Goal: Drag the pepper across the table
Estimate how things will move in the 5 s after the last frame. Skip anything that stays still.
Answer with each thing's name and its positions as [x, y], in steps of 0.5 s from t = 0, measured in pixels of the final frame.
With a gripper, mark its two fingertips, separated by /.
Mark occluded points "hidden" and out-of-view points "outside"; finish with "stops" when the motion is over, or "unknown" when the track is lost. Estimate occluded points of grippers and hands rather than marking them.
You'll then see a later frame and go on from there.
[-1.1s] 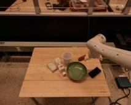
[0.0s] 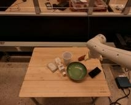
dark red pepper: [83, 58] [83, 58] [83, 58] [83, 58] [83, 58] [83, 58] [83, 58] [84, 58] [77, 57] [72, 57] [66, 57]
robot's right gripper: [99, 59]/[85, 60] [99, 59]/[85, 60] [99, 58]/[85, 59] [93, 56]/[81, 53] [91, 56]/[79, 52] [91, 59]/[80, 54] [88, 60]/[79, 56] [83, 59]/[79, 57] [77, 58]/[74, 57] [71, 58]/[68, 58] [63, 59]/[60, 59]

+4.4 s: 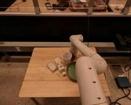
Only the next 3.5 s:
dark red pepper: [73, 57] [67, 57] [62, 57] [57, 58] [51, 59] [47, 62] [42, 67] [42, 71]
white plastic bottle: [60, 66] [60, 66] [60, 67] [59, 67] [56, 68] [55, 68] stops
pale rectangular sponge: [52, 67] [52, 67] [52, 67] [52, 68] [49, 72] [49, 74] stops
robot's right gripper: [72, 58]/[69, 57] [65, 59]/[62, 59] [60, 59]/[57, 59] [55, 59]/[52, 59] [50, 61]/[47, 61] [46, 64]/[43, 64] [42, 68]/[39, 69] [42, 72]/[39, 73]

